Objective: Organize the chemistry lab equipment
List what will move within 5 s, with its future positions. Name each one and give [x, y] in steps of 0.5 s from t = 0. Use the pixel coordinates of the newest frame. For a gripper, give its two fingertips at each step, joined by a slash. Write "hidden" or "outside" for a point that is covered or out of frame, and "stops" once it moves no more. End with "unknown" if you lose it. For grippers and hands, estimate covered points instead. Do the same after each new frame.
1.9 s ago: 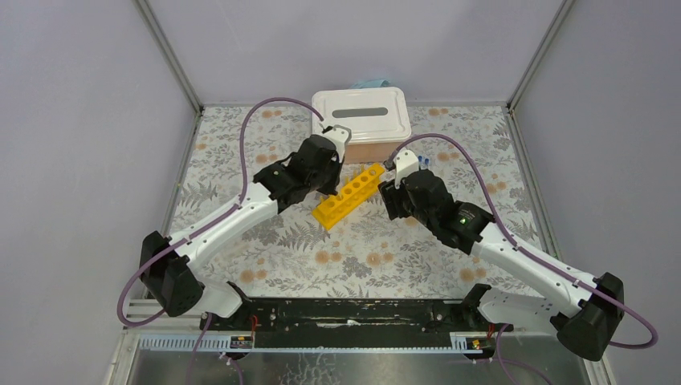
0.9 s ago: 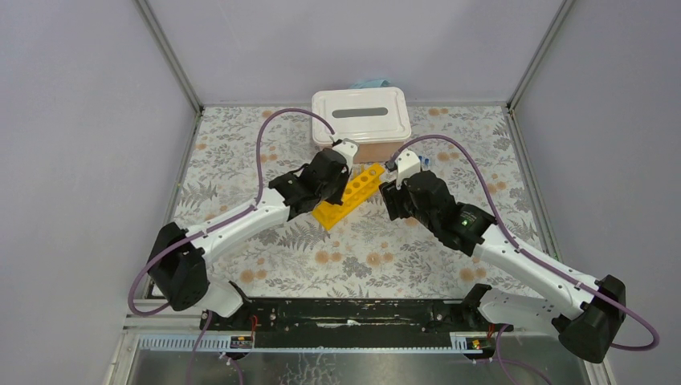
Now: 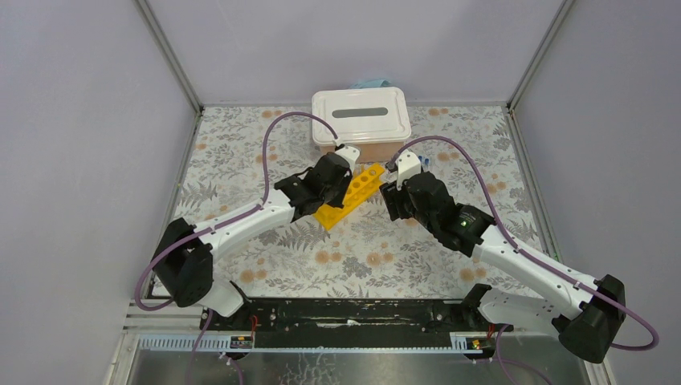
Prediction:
robot's left gripper: [340, 193]/[342, 193] [335, 194]/[345, 199] [331, 190]/[348, 198] [331, 174]/[351, 182] [332, 167]/[354, 175] [331, 165]/[354, 173] [329, 162]/[352, 170] [325, 161]/[348, 168] [322, 167]/[346, 173] [327, 161]/[352, 167] [339, 171]/[359, 173]
robot's right gripper: [386, 199]/[405, 188] [386, 198]/[405, 188] [403, 186]/[425, 181] [409, 188]/[432, 183] [403, 192]/[423, 185] [402, 193]/[419, 188] [405, 195]/[415, 192] [407, 200]/[411, 199] [408, 209]/[408, 208] [400, 203]/[400, 203] [389, 200]/[389, 200]

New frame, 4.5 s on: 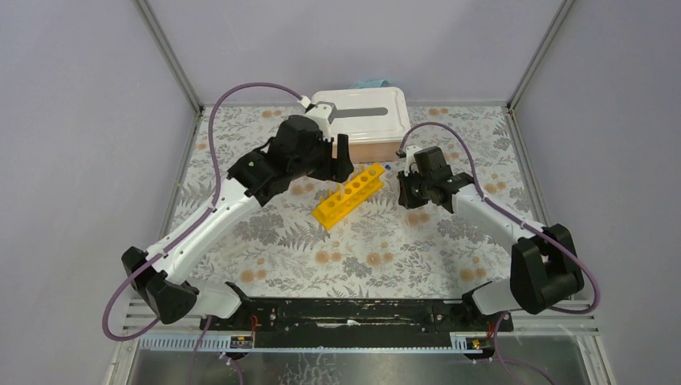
clear test tube with blue cap: hidden [378, 187] [369, 190] [362, 192] [360, 194] [361, 195] [360, 194] [359, 192] [358, 185] [356, 170] [349, 172]
robot's left gripper: [327, 162]/[351, 167] [340, 172]/[360, 173] [348, 179]/[366, 177] [351, 178]/[362, 176] [353, 185]/[361, 183] [354, 187]/[359, 186] [354, 186]/[357, 185] [353, 184]/[355, 184] [350, 174]/[352, 173] [351, 159]/[353, 160] [349, 159]/[352, 160]
robot's right gripper: [400, 202]/[400, 202] [388, 199]/[388, 199] [373, 200]/[373, 200] [365, 201]/[365, 201] [363, 201]/[363, 201] [362, 202]/[362, 202] [362, 201]/[362, 201] [360, 204]/[364, 198] [360, 202]/[369, 192] [376, 189]/[393, 178] [395, 184]/[418, 178]

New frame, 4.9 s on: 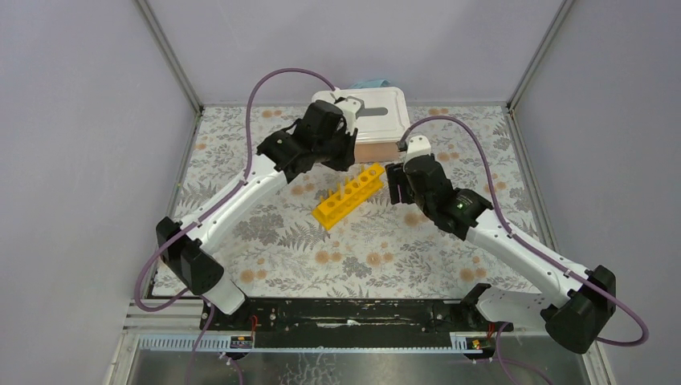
robot's left gripper: [349, 159]/[352, 160] [353, 161]/[355, 163] [354, 159]/[356, 160] [356, 160]/[358, 161] [353, 168]/[356, 169] [353, 171]/[356, 173] [354, 172]/[356, 174] [353, 176]/[356, 177] [351, 177]/[357, 180] [348, 175]/[361, 182] [351, 161]/[367, 169]
robot's right gripper: [392, 184]/[414, 178] [400, 184]/[422, 182] [401, 183]/[423, 181] [401, 182]/[423, 180] [401, 181]/[423, 180] [402, 182]/[423, 180] [401, 183]/[423, 181] [402, 182]/[424, 180] [402, 183]/[423, 181] [402, 183]/[423, 181] [418, 177]/[439, 179]

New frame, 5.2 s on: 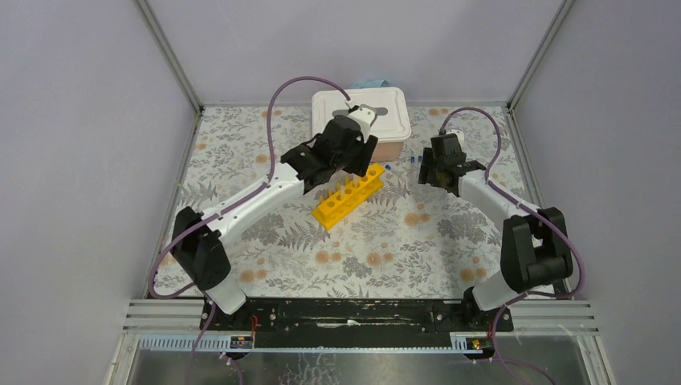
clear test tube with blue cap: hidden hidden hidden hidden hidden hidden [403, 196] [391, 201] [384, 205] stops
robot's left gripper: [350, 153]/[367, 161] [348, 145]/[366, 153] [347, 144]/[366, 151] [344, 145]/[363, 153] [340, 147]/[359, 155] [338, 151]/[358, 158] [354, 157]/[373, 164] [362, 173]/[379, 175] [365, 182]/[380, 183] [368, 187]/[378, 188] [369, 190]/[374, 190]
robot's right gripper: [425, 178]/[446, 181] [427, 181]/[444, 184] [426, 185]/[441, 186] [428, 185]/[432, 186] [430, 188]/[430, 188] [433, 196]/[433, 196] [413, 196]/[413, 196] [396, 211]/[396, 211] [390, 219]/[390, 219] stops

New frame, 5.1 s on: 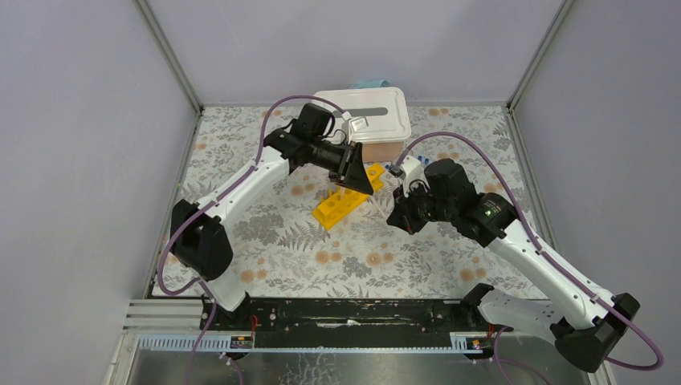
clear test tube with blue cap: [380, 205] [378, 204] [377, 202] [372, 194] [364, 177] [371, 158] hidden hidden hidden hidden hidden
robot's left gripper: [368, 190]/[373, 190] [368, 189]/[370, 189] [368, 186]/[369, 186] [364, 180]/[364, 180] [355, 164]/[356, 164] [362, 146]/[363, 146] [373, 152]/[374, 153] stops
robot's right gripper: [388, 221]/[388, 221] [387, 220]/[387, 220] [385, 218]/[385, 218] [382, 220]/[387, 215] [384, 217]/[392, 209] [395, 202]/[409, 194] [400, 193]/[419, 188] [417, 186]/[436, 185] stops

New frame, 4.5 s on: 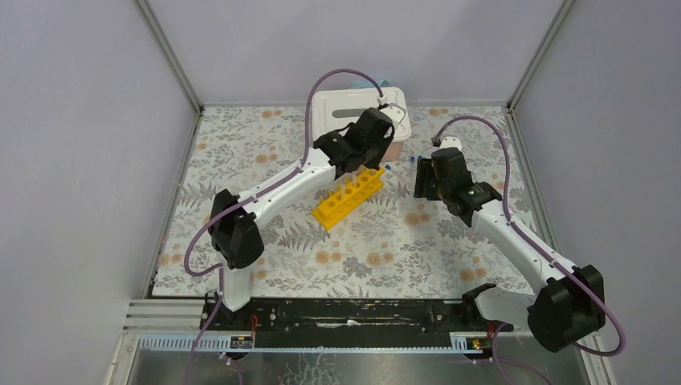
robot's left gripper: [372, 154]/[373, 154] [370, 152]/[371, 153] [368, 157]/[369, 157] [366, 164]/[368, 165] [364, 164]/[368, 166] [363, 160]/[374, 165] [364, 161]/[374, 166] [364, 165]/[375, 170] [364, 167]/[373, 172] stops

